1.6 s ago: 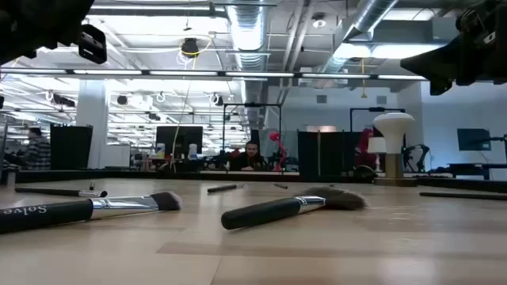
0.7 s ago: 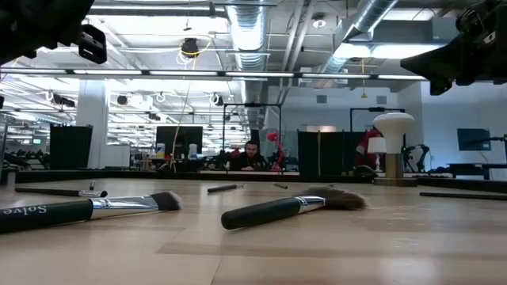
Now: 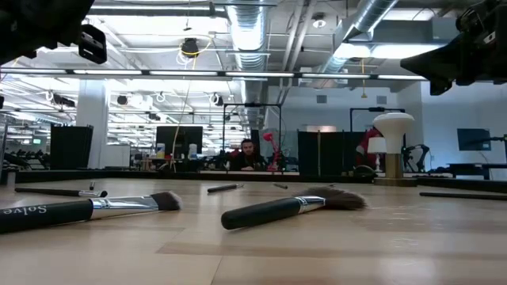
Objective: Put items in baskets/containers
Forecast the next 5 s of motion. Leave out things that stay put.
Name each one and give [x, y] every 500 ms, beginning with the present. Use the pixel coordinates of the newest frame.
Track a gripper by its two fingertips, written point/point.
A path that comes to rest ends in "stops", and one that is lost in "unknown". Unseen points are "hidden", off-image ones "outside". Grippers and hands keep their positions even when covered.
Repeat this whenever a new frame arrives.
robot's left gripper: outside outside outside outside outside [134, 27]/[134, 26] [161, 39]/[160, 39] [171, 50]/[171, 45] [164, 45]/[163, 39] [164, 44]/[163, 39] [162, 50]/[161, 45]
robot's right gripper: [400, 63]/[400, 63] [400, 63]/[400, 63] [400, 63]/[400, 63] [400, 63]/[400, 63] [401, 39]/[401, 39] [398, 38]/[398, 38] [376, 66]/[376, 66] [336, 94]/[339, 96] [325, 148]/[331, 149] [331, 178]/[337, 178] [327, 179]/[334, 179]

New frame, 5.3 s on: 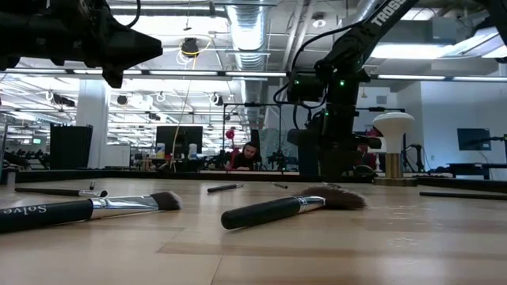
small thin black makeup brush: [331, 185] [334, 186] [304, 129] [274, 71] [249, 7] [234, 6] [236, 8] [236, 6] [236, 8] [232, 10] hidden
robot's left gripper: [162, 50]/[161, 45] [162, 50]/[161, 45] [162, 50]/[161, 45] [157, 38]/[154, 32] outside [222, 8]/outside outside outside outside outside outside
robot's right gripper: [324, 181]/[331, 181] [328, 191]/[333, 191] [328, 187]/[329, 187] [273, 96]/[273, 96] outside outside outside outside outside outside/[229, 1] [240, 14]/[236, 21]

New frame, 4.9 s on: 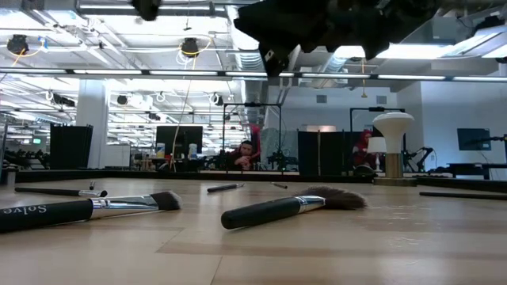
robot's left gripper: outside outside outside outside outside outside outside outside outside [164, 42]/[160, 30] [190, 29]/[186, 16]
robot's right gripper: [240, 16]/[236, 23] [237, 14]/[234, 21] [243, 3]/[241, 12] outside outside/[254, 6] [255, 13]/[252, 22] [253, 23]/[251, 31] outside/[270, 5] [262, 23]/[261, 32] [245, 130]/[248, 134] [269, 142]/[272, 146]

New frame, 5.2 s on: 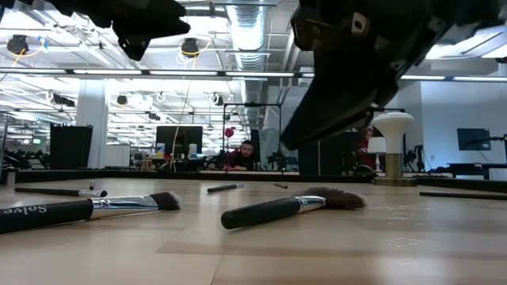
long thin black makeup brush: [474, 196] [474, 196] [474, 196] [474, 196] [474, 196] [461, 177] [448, 159] [399, 130] [299, 87] [246, 69] [223, 61]
robot's left gripper: [189, 30]/[185, 17] [183, 58]/[180, 48] [175, 51]/[170, 39] [165, 44]/[157, 29] [130, 35]/[119, 21] [104, 39]/[96, 29] [97, 8]/outside [157, 19]/outside [194, 52]/[190, 9] [208, 86]/[209, 41] [225, 83]/[225, 55]
robot's right gripper: [282, 143]/[284, 146] [383, 175]/[385, 173] [476, 181]/[473, 177] [497, 181]/[496, 179] outside/[505, 185] outside outside [443, 146]/[443, 146] [322, 106]/[322, 106] [264, 80]/[263, 79] [249, 71]/[249, 70]

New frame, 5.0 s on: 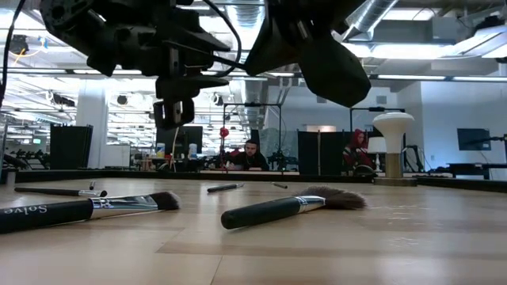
long thin black makeup brush: [223, 61] [222, 74] [227, 76] [232, 36] [231, 17] [227, 10] [223, 4] [223, 10] [222, 16] [222, 22] [223, 29]
robot's left gripper: [225, 83]/[225, 55] [221, 76]/[221, 74] [223, 79]/[223, 78] [235, 49]/[235, 49] [223, 5]/[223, 5] [222, 1]/[222, 1] [222, 3]/[222, 2] [221, 7]/[221, 7] [220, 11]/outside [229, 12]/outside [240, 7]/outside
robot's right gripper: [249, 71]/[249, 70] [248, 74]/[248, 74] [250, 72]/[249, 65] [292, 36]/[296, 33] outside/[262, 4] outside outside outside outside outside outside

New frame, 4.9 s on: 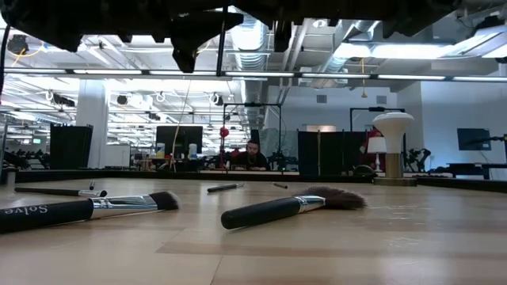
robot's left gripper: [242, 15]/outside [235, 6]/[234, 3] outside outside outside outside outside [113, 25]/[103, 2] [201, 94]/[206, 88] [243, 127]/[248, 125] [231, 165]/[241, 166]
robot's right gripper: outside outside outside outside outside outside outside outside [305, 29]/[308, 40] [347, 36]/[346, 50] [336, 51]/[337, 61]

